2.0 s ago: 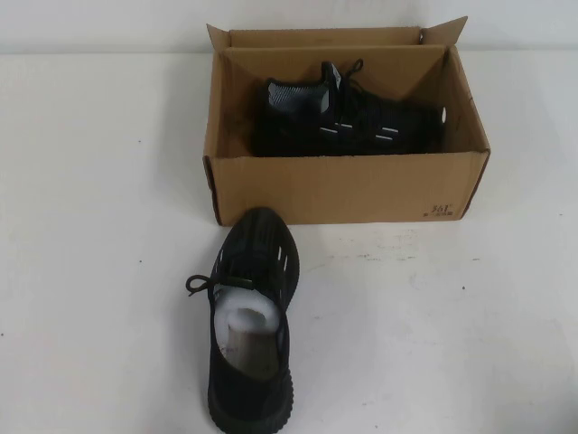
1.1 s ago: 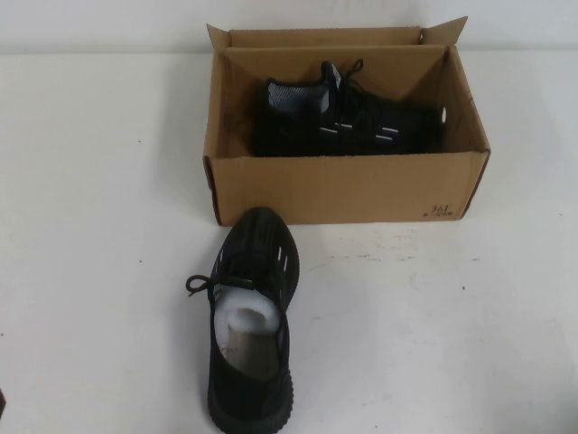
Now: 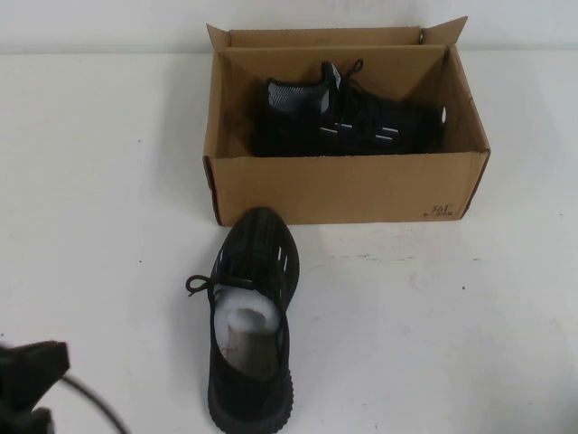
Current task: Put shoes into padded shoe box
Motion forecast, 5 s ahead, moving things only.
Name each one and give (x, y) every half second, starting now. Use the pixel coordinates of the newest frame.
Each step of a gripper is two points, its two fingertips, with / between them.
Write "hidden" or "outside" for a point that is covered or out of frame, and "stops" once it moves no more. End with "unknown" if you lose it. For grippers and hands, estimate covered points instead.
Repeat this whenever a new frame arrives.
black sneaker: (253, 321) (253, 321) (253, 321) (253, 321) (253, 321) (253, 321) (258, 330) (266, 345) (291, 294) (303, 184) (336, 121)
robot's left gripper: (58, 358)/(58, 358) (154, 266)/(154, 266) (258, 278)/(258, 310) (258, 276)/(255, 314) (252, 273)/(248, 310) (242, 275)/(239, 301) (253, 288)/(252, 292) (261, 288)/(261, 289) (290, 245)/(291, 245) (294, 127)/(294, 127) (332, 64)/(332, 64)

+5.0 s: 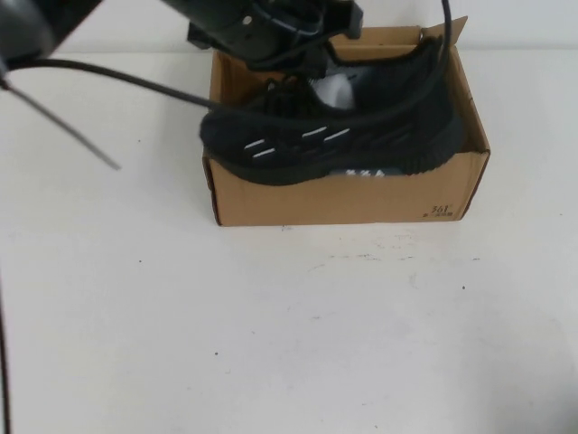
black sneaker: (336, 121) (344, 109) (352, 97) (338, 101) (343, 114) (348, 127) (352, 138) (353, 142) (353, 145) stops
robot's left gripper: (332, 64)/(332, 64) (366, 53)/(366, 53) (367, 37)/(368, 37) (356, 46)/(356, 46) (380, 69)/(380, 69) (375, 87)/(376, 87) (377, 105)/(378, 105) (379, 103)/(380, 103) (379, 99)/(412, 107) (365, 54)/(377, 58) outside

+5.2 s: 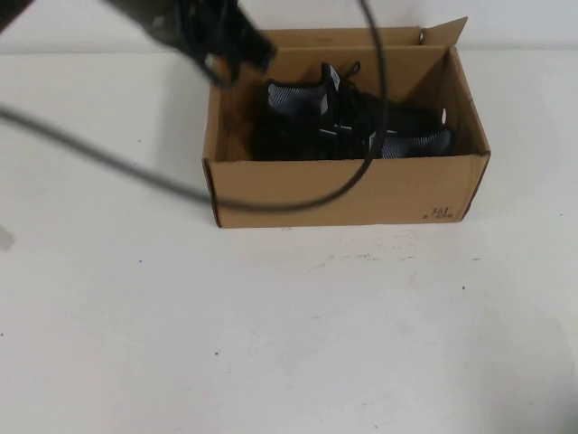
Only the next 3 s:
robot's left gripper: (222, 42)/(223, 43) (149, 187)/(149, 187) (121, 228)/(121, 228) (146, 224)/(146, 224) (60, 209)/(60, 210) outside outside

